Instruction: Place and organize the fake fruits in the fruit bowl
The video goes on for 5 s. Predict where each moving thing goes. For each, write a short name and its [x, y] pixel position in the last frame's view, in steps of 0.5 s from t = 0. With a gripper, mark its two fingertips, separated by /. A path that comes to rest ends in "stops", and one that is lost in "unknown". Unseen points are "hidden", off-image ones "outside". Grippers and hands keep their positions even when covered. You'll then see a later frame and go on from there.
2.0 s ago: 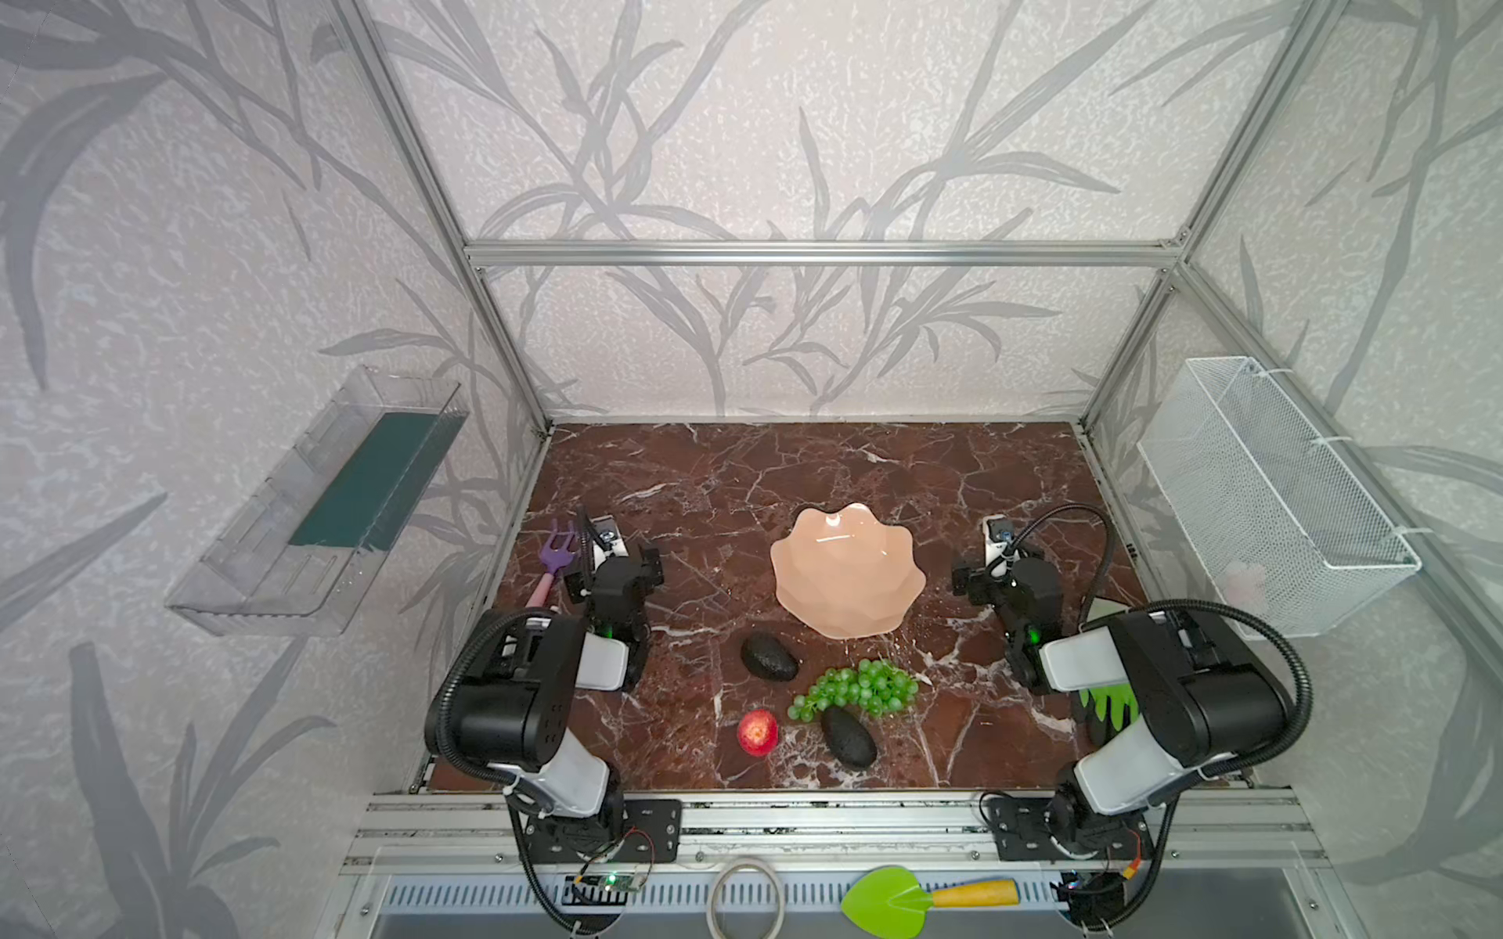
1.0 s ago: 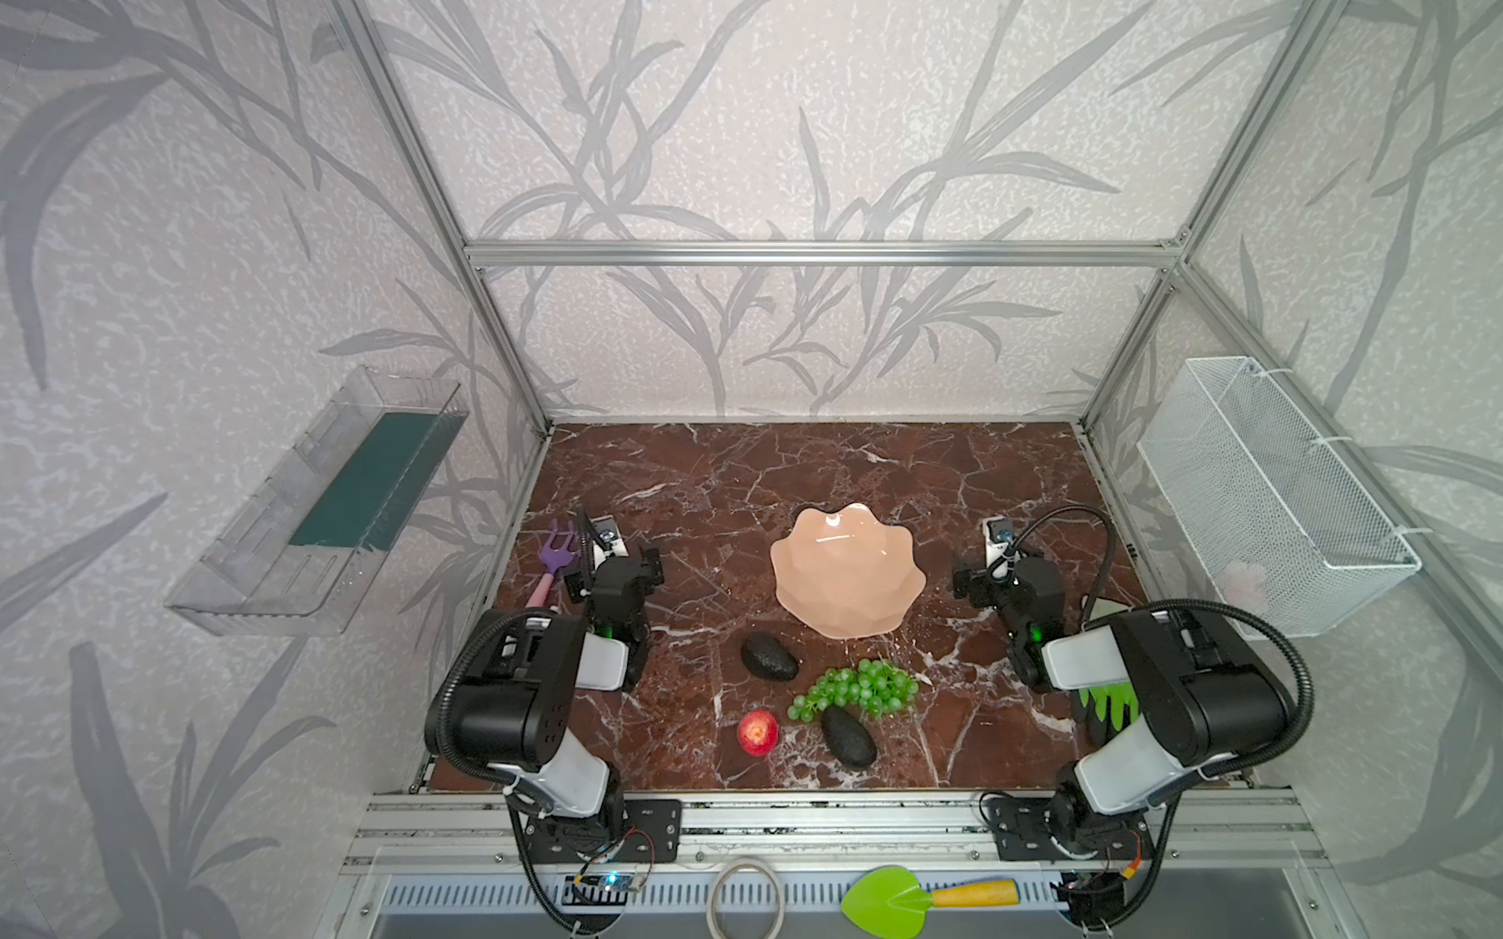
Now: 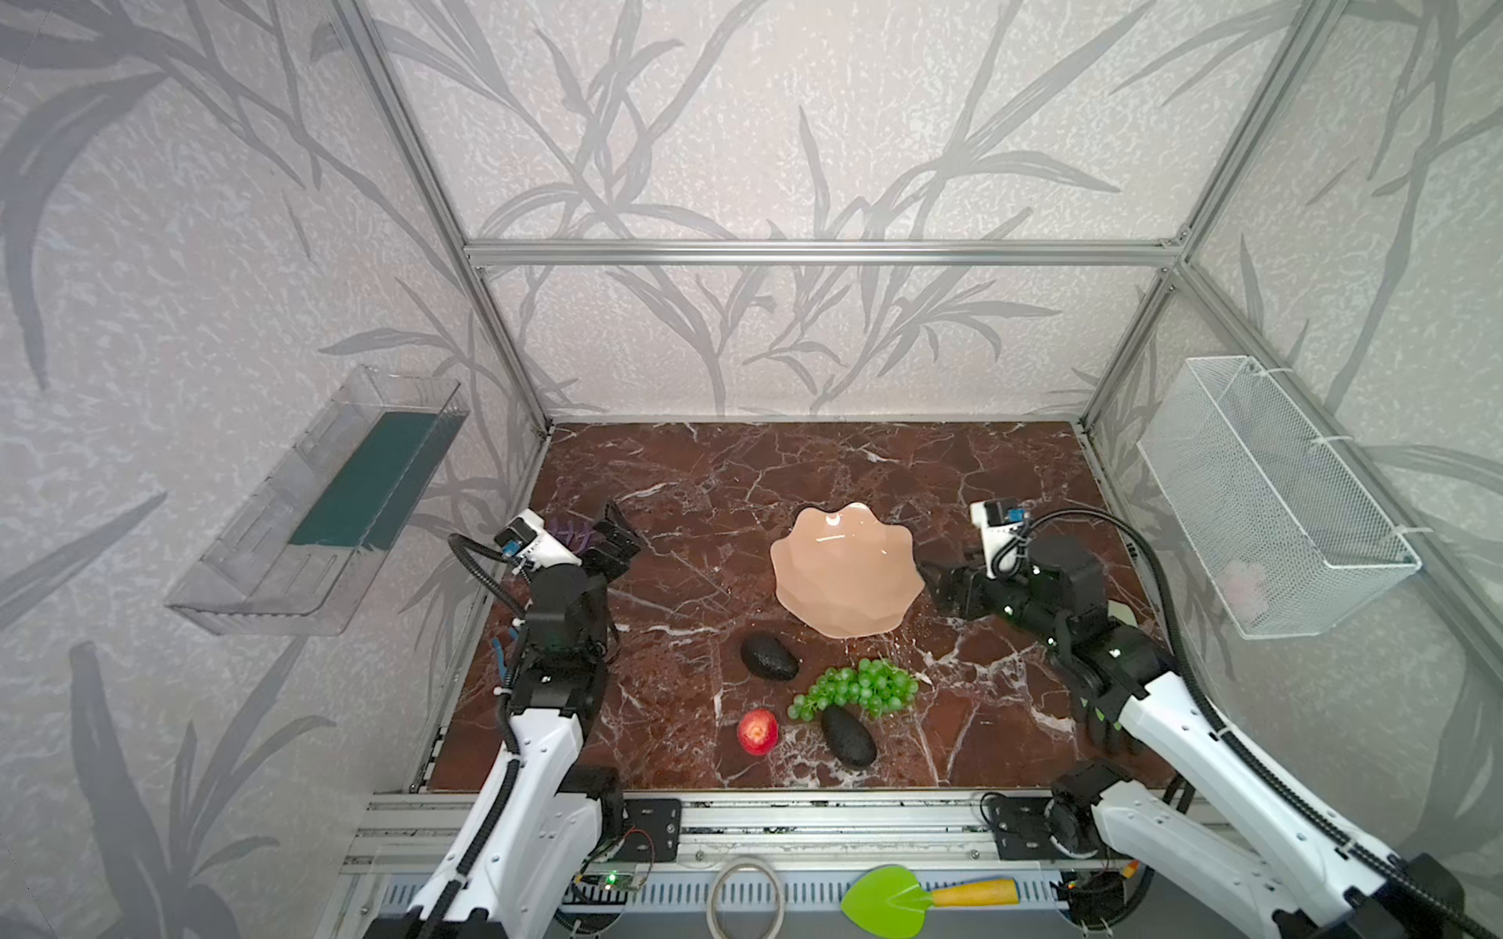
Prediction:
dark avocado: [848, 735] [848, 735] hidden hidden [848, 556] [839, 567] stops
left gripper: [545, 538]/[613, 505] [554, 555]/[620, 530] [554, 559]/[620, 535] [557, 560]/[622, 538] [568, 569]/[630, 551] [603, 596]/[658, 591] [678, 637]/[716, 649] [742, 697]/[763, 725] [760, 708]/[767, 745] [761, 699]/[762, 737] [752, 677]/[752, 713]
right gripper: [921, 566]/[986, 556] [876, 726]/[908, 693] [851, 763]/[841, 714] [853, 728]/[845, 691] [845, 603]/[855, 567] [834, 584]/[849, 551] [832, 577]/[856, 547] [871, 566]/[921, 549] [875, 571]/[928, 556] [882, 579]/[937, 565] [892, 589]/[948, 574]

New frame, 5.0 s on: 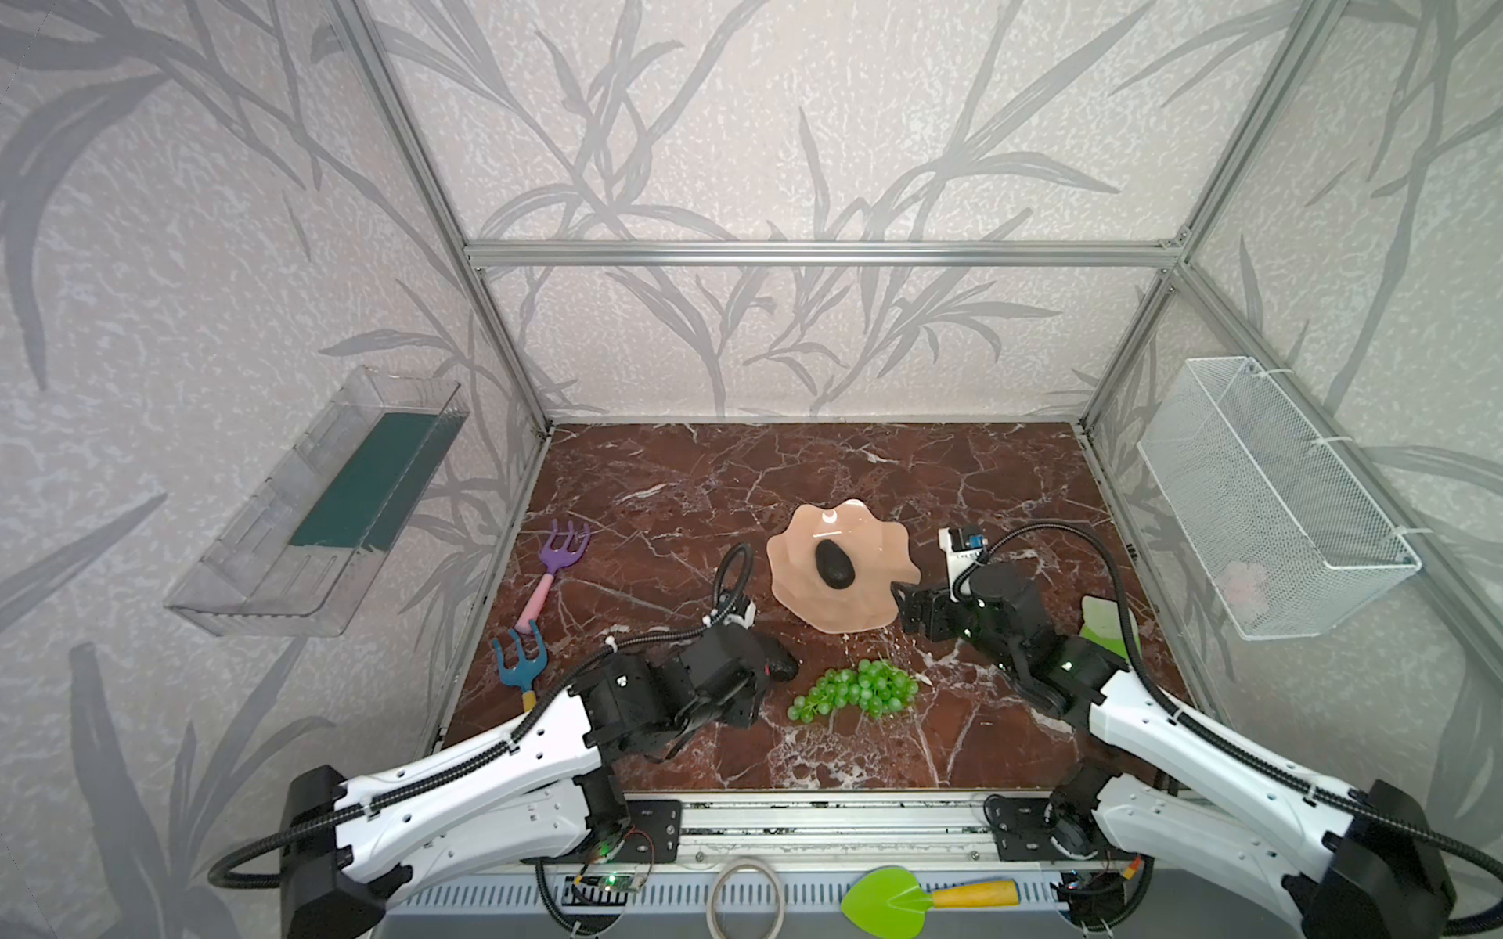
dark avocado: [768, 657] [768, 657] [768, 657] [768, 657] [768, 657] [768, 657] [768, 657] [785, 637] [859, 557] [881, 561] [871, 572]
left gripper: [751, 676]/[751, 711] [810, 570]/[813, 608] [828, 574]/[828, 612] [824, 560]/[829, 601] [742, 550]/[775, 575] [588, 604]/[653, 588] [575, 608]/[639, 592] [576, 608]/[639, 592] [580, 607]/[643, 591] [590, 605]/[654, 589] [625, 598]/[684, 586]
right gripper: [892, 589]/[949, 575] [916, 596]/[977, 585] [925, 596]/[986, 586] [923, 600]/[982, 589] [875, 627]/[922, 606] [774, 673]/[800, 636] [757, 676]/[777, 641] [777, 654]/[795, 621] [850, 576]/[871, 543] [872, 578]/[893, 548] [862, 570]/[896, 550]

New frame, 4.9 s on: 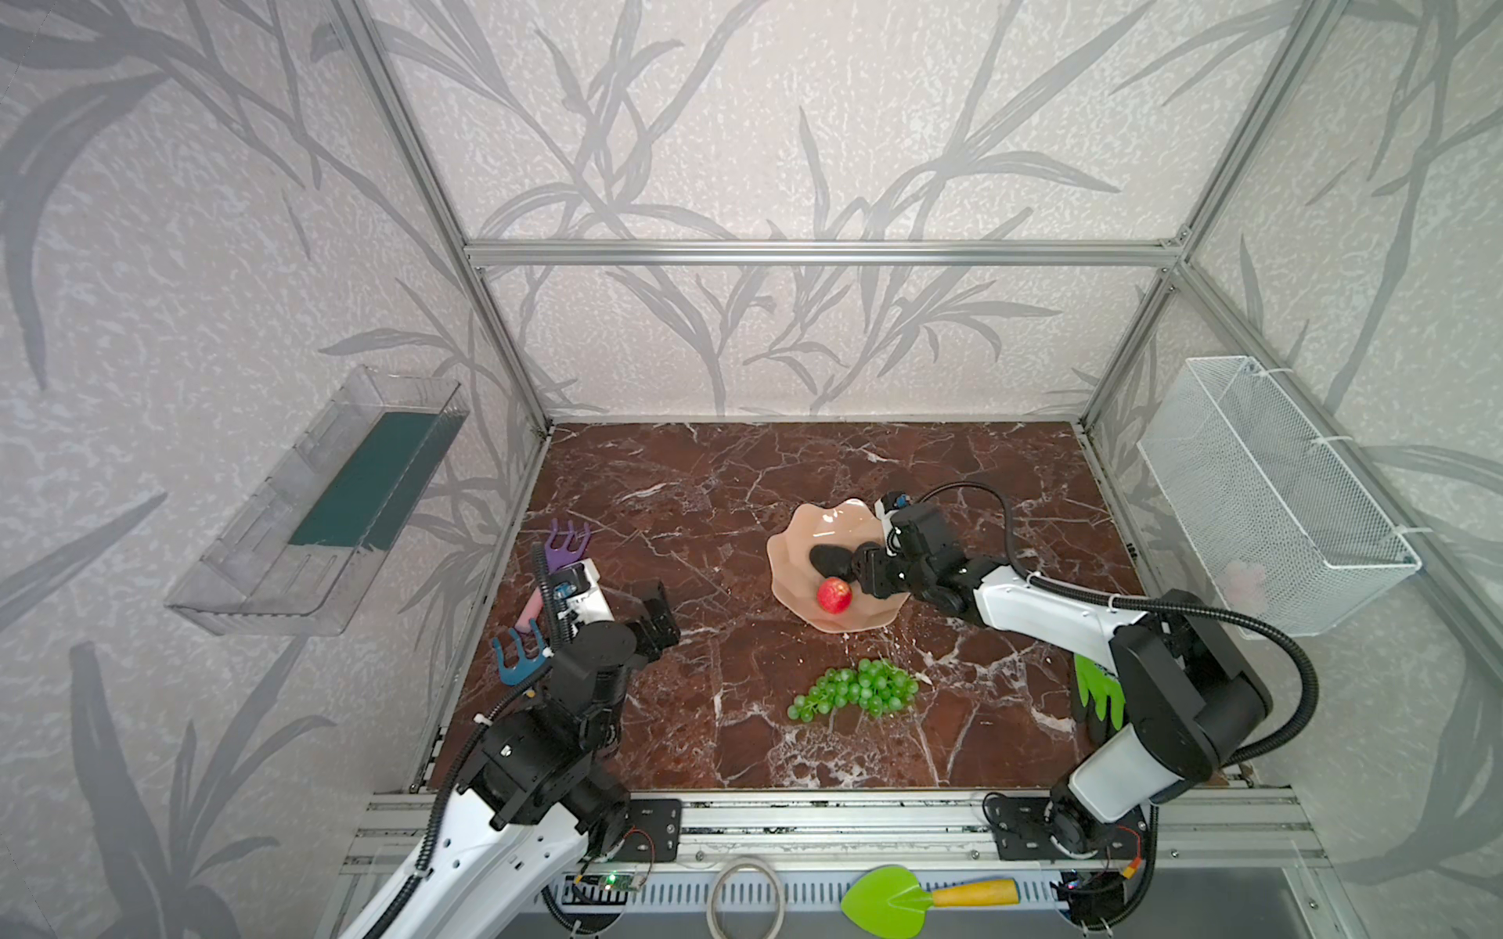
green grape bunch: [857, 690] [857, 690] [857, 690] [857, 690] [862, 690] [869, 685] [861, 675] [837, 623] [827, 555] [842, 529] [850, 551]
left gripper: [599, 603]/[662, 587] [698, 585]/[744, 585] [805, 655]/[845, 683] [827, 678]/[851, 714] [836, 685]/[860, 723] [850, 690]/[867, 714] [838, 682]/[853, 702] [816, 639]/[830, 653] [809, 580]/[823, 589] [825, 553]/[840, 563] [828, 562]/[849, 573]
right gripper: [862, 580]/[888, 556] [864, 542]/[918, 533] [904, 573]/[963, 568] [920, 583]/[982, 578] [935, 587]/[996, 582] [937, 589]/[998, 585] [937, 589]/[998, 585] [937, 589]/[998, 585] [939, 590]/[1001, 585] stops

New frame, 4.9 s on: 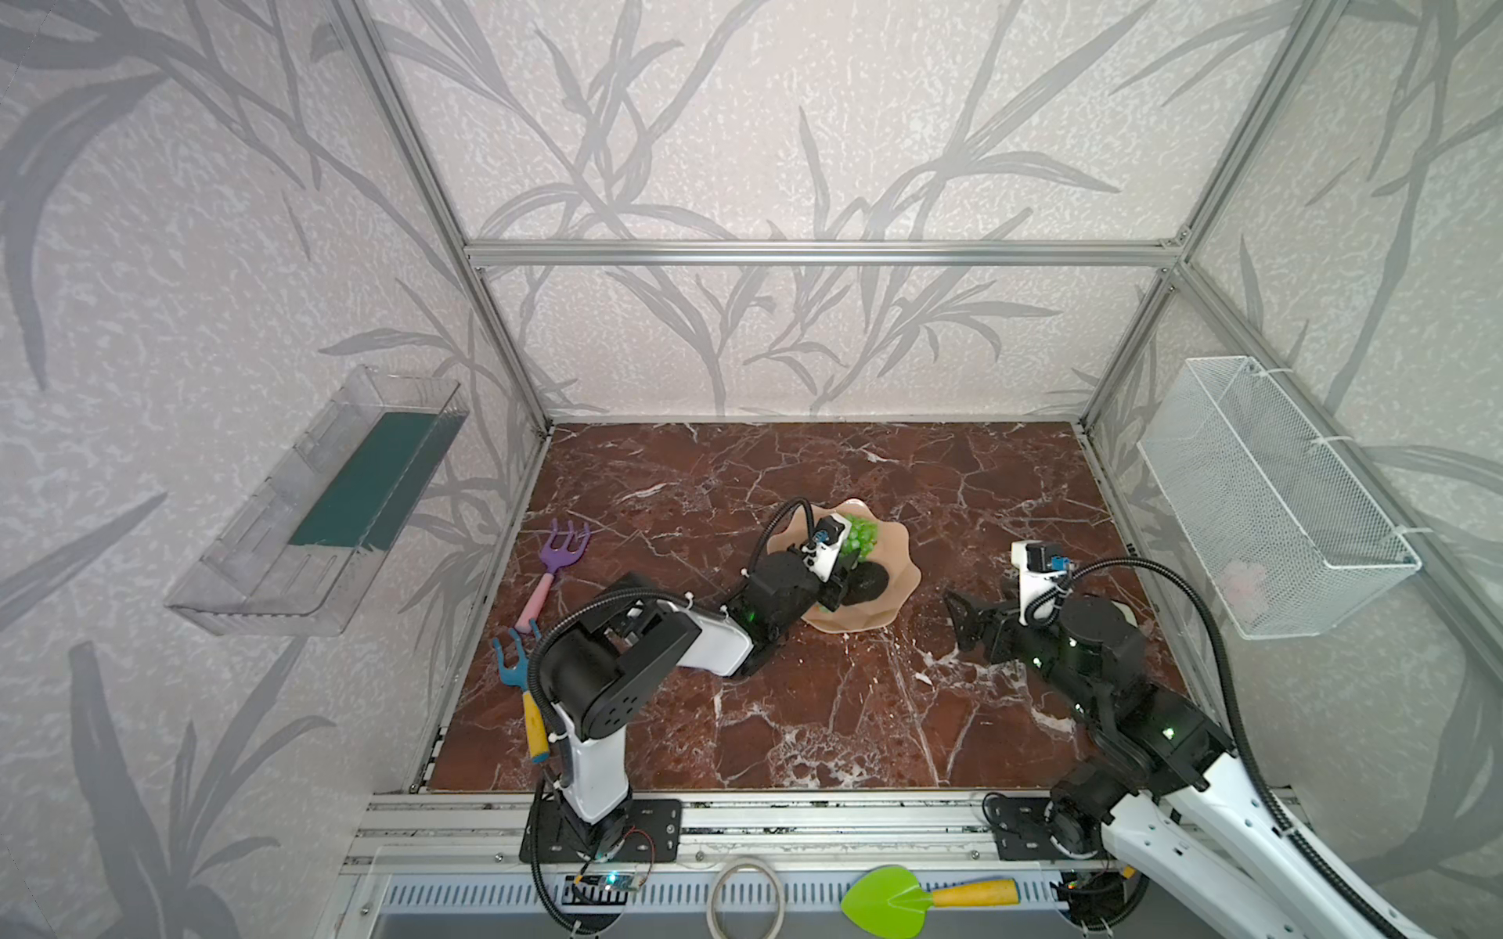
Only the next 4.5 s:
left gripper: [831, 563]/[848, 573] [815, 554]/[855, 575] [671, 576]/[741, 577] [578, 596]/[664, 575] [564, 588]/[648, 562] [571, 574]/[653, 552] stops
right gripper: [946, 594]/[1010, 589] [949, 596]/[1012, 589] [928, 587]/[993, 578] [945, 573]/[1017, 563] [964, 573]/[1043, 559] [962, 576]/[1043, 561] [965, 570]/[1047, 556] stops

